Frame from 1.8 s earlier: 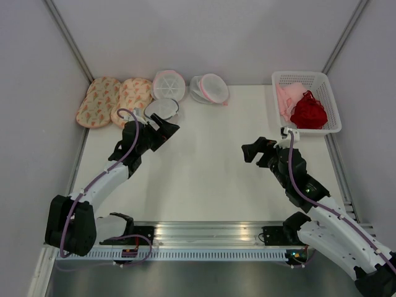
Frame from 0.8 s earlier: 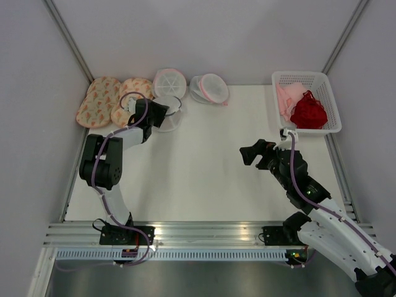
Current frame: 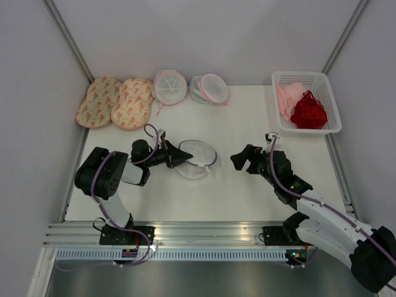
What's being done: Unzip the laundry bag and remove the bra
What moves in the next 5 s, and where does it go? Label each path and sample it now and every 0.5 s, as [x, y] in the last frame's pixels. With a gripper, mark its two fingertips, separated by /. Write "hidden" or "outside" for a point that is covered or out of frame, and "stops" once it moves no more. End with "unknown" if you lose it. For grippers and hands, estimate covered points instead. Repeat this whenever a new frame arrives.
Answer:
white mesh laundry bag with blue-grey zipper: [196, 159] [203, 166] [204, 168] [208, 170] [217, 169] [228, 174] [229, 174] [229, 173] [225, 172] [214, 170] [208, 170]
robot's left gripper: [193, 156]/[193, 156] [200, 164]/[200, 164] [200, 165]/[200, 165] [205, 168]/[205, 168] [208, 172]/[208, 168] [206, 172]/[212, 167] [205, 189]/[214, 181] [212, 176]/[219, 166] [215, 171]/[215, 171] [205, 165]/[205, 165] [197, 166]/[197, 166]
robot's right gripper: [231, 157]/[248, 158] [219, 161]/[225, 163] [226, 159]/[237, 162] [221, 167]/[228, 173] [223, 164]/[223, 164] [235, 167]/[235, 167] [233, 167]/[233, 167] [234, 162]/[234, 162] [232, 167]/[232, 167] [233, 165]/[248, 172] [217, 177]/[233, 177]

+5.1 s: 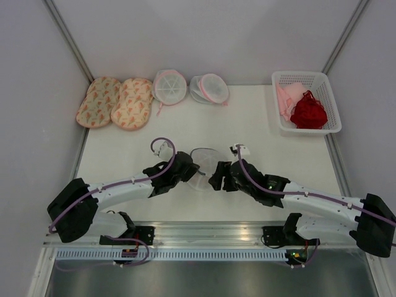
white mesh laundry bag with blue-grey zipper: [207, 170] [204, 170] [203, 171] [202, 171] [200, 171] [204, 166] [208, 162] [204, 163] [204, 165] [202, 160] [210, 152]
robot's left gripper: [197, 166]/[197, 166] [197, 166]/[197, 166] [197, 167]/[197, 167] [195, 168]/[195, 168] [188, 169]/[188, 169] [188, 148]/[199, 145] [185, 159]/[196, 152] [194, 171]/[204, 161] [200, 164]/[200, 164] [193, 157]/[193, 157] [205, 150]/[212, 148]
robot's right gripper: [210, 180]/[224, 179] [207, 181]/[215, 180] [210, 177]/[213, 177] [216, 177]/[216, 177] [225, 179]/[225, 179] [226, 177]/[226, 177] [213, 179]/[213, 179] [199, 180]/[199, 180] [200, 180]/[200, 180] [215, 185]/[215, 185] [231, 171]/[231, 171]

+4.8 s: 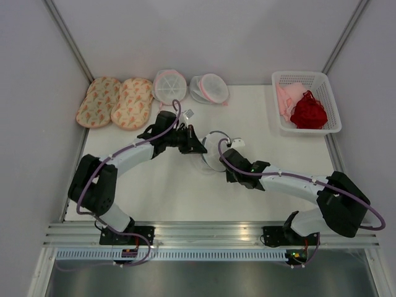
white mesh laundry bag with blue-grey zipper: [211, 153] [207, 150] [203, 156] [204, 159] [208, 159] [211, 156] [210, 158] [212, 163] [213, 165] stops
robot's left gripper: [206, 152]/[206, 152] [183, 150]/[195, 146] [184, 171]/[195, 163] [201, 166]/[201, 166] [201, 162]/[201, 162] [206, 159]/[214, 158] [174, 158]/[190, 151] [192, 168]/[203, 158] [201, 163]/[201, 163] [196, 162]/[198, 161] [174, 161]/[186, 152]
robot's right gripper: [230, 173]/[230, 173] [220, 168]/[220, 168] [201, 179]/[201, 179] [200, 178]/[200, 178] [217, 178]/[217, 178] [235, 167]/[235, 167] [217, 172]/[217, 172] [206, 181]/[206, 181] [210, 181]/[210, 181] [228, 177]/[228, 177] [235, 177]/[243, 175]

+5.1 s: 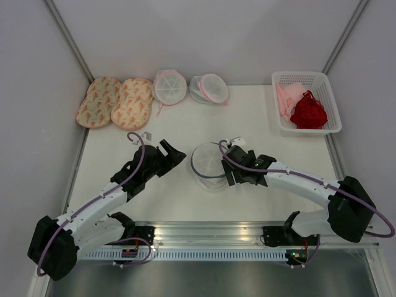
white mesh laundry bag with blue-grey zipper: [210, 166] [213, 167] [215, 168] [212, 170] [213, 171] [220, 170] [220, 170] [220, 170] [221, 173] [229, 193] [232, 197]
robot's left gripper: [172, 164]/[184, 155] [181, 162]/[185, 160] [196, 161]/[197, 161] [203, 166]/[203, 166] [203, 165]/[203, 165] [204, 164]/[204, 164] [204, 150]/[204, 150] [195, 149]/[195, 149] [198, 153]/[198, 153] [198, 160]/[198, 160] [206, 179]/[206, 179]
robot's right gripper: [232, 178]/[249, 172] [220, 160]/[238, 155] [203, 156]/[218, 152] [212, 159]/[212, 159] [212, 159]/[212, 159] [239, 154]/[239, 154] [228, 152]/[241, 152] [209, 145]/[223, 143] [212, 153]/[215, 153] [217, 178]/[217, 178] [215, 172]/[225, 169]

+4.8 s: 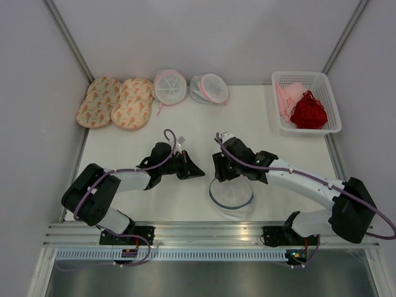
white mesh laundry bag with blue-grey zipper: [231, 197] [232, 197] [235, 198] [221, 195] [211, 192] [214, 190] stops
robot's left gripper: [204, 174]/[204, 174] [201, 185]/[201, 185] [192, 188]/[192, 188] [193, 185]/[193, 185] [197, 171]/[197, 171] [196, 162]/[197, 162] [201, 177]/[207, 180] [198, 170]/[205, 179] [206, 177]/[209, 181] [207, 177]/[207, 177] [203, 181]/[203, 181]
robot's right gripper: [216, 176]/[225, 172] [203, 180]/[214, 174] [210, 191]/[217, 187] [213, 184]/[213, 184] [214, 181]/[214, 181] [217, 175]/[217, 175] [217, 172]/[217, 172] [212, 175]/[212, 175] [210, 176]/[210, 176] [215, 172]/[215, 172] [223, 168]/[224, 168]

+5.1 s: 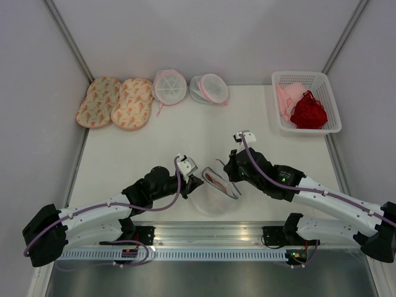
white mesh laundry bag with blue-grey zipper: [215, 189] [215, 189] [213, 189] [214, 185] [214, 186] [216, 177] [214, 173] stops
dusty pink bra: [213, 189] [213, 188] [211, 188] [212, 191] [211, 188] [219, 171] [231, 144] [263, 109] [307, 56] [325, 46] [305, 81]
robot's right gripper: [225, 167]/[225, 167] [242, 160]/[262, 162] [209, 181]/[224, 177] [200, 197]/[205, 195] [205, 192]/[205, 192] [228, 171]/[228, 171] [232, 131]/[232, 131] [268, 85]/[268, 85] [328, 20]/[328, 20] [346, 13]/[346, 13] [309, 79]/[309, 79]

